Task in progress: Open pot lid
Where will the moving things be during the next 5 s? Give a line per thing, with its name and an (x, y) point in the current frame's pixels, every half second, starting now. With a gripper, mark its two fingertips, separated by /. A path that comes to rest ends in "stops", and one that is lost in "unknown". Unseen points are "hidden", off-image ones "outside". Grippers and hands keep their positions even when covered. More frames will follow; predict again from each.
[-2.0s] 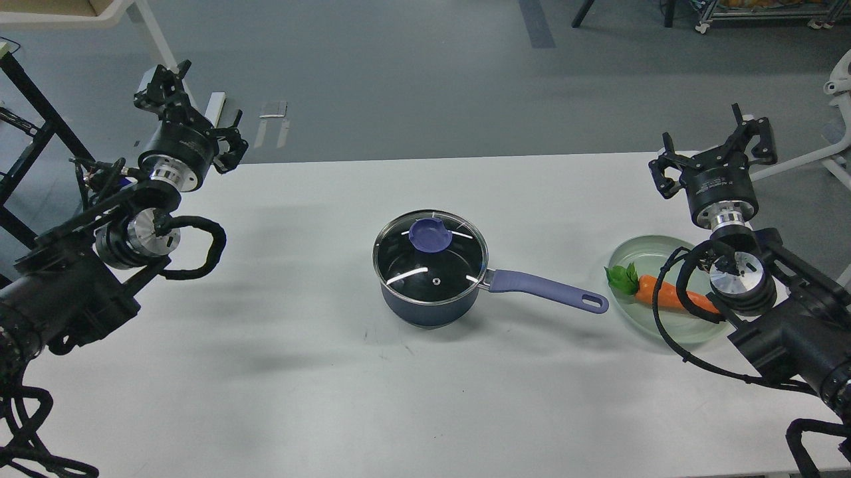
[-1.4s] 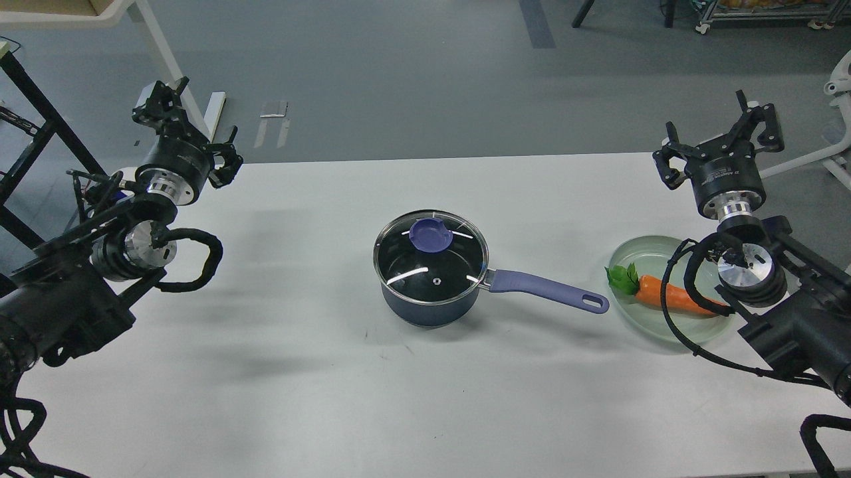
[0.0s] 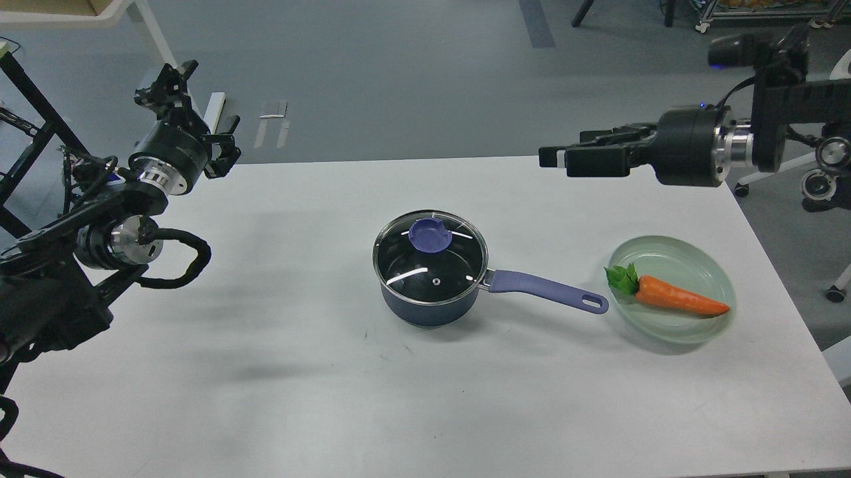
robot's left gripper: (191, 62)/(231, 112) (199, 57)/(237, 108) (210, 53)/(247, 105) (210, 52)/(246, 104) (222, 53)/(256, 106) (299, 38)/(307, 90) (423, 96)/(393, 108) (445, 229)/(414, 192) (455, 236)/(424, 199) (459, 235)/(430, 196) (451, 230)/(421, 191)
robot's right gripper: (545, 152)/(583, 140) (544, 273)/(568, 238) (544, 296)/(562, 265) (539, 297)/(552, 274) (538, 298)/(547, 283) (539, 291)/(545, 281) (536, 286)/(542, 276) (530, 287)/(535, 276) stops

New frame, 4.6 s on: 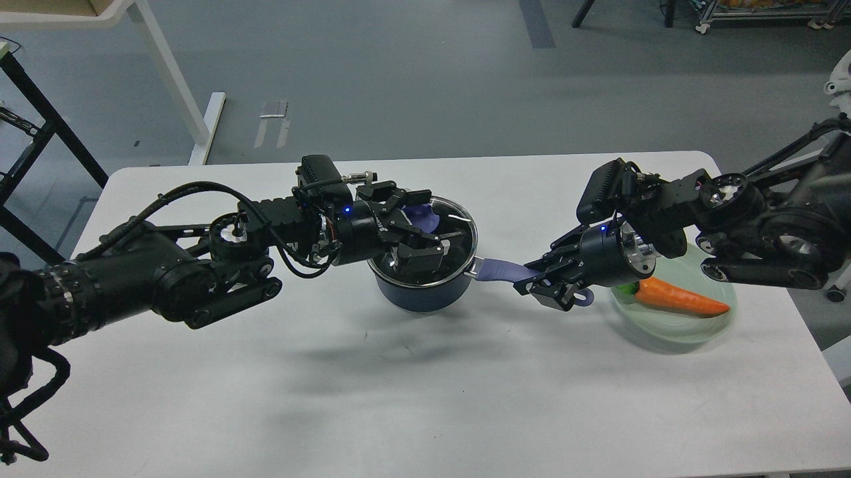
glass lid with purple knob: (422, 240) (420, 242) (419, 243) (418, 243) (350, 217) (244, 235) (206, 260) (211, 260) stops
robot's left gripper: (461, 235)/(431, 196) (447, 227)/(417, 190) (438, 245)/(415, 212) (434, 233)/(421, 213) (393, 192)/(379, 175) (257, 229)/(240, 217) (212, 239)/(191, 227) (220, 242)/(195, 227) (230, 251)/(190, 229) (207, 190)/(160, 184) (199, 110)/(170, 138)
robot's right gripper: (524, 286)/(530, 275) (521, 291)/(527, 279) (520, 290)/(526, 278) (520, 290)/(526, 279) (522, 294)/(528, 283) (518, 295)/(523, 283) (515, 297)/(521, 286) (515, 298)/(521, 284) (514, 303)/(526, 277) (498, 224)/(529, 191) (577, 42)/(606, 63)

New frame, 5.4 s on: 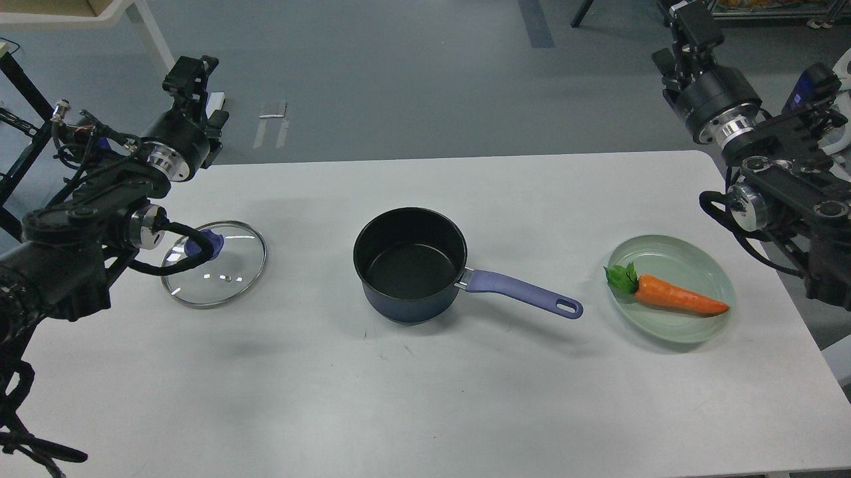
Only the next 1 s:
robot's left gripper: (209, 62)/(218, 111) (185, 49)/(224, 97) (191, 75)/(242, 114)
robot's right gripper: outside/(660, 49) (735, 24)/(689, 76) (726, 65)/(665, 102)

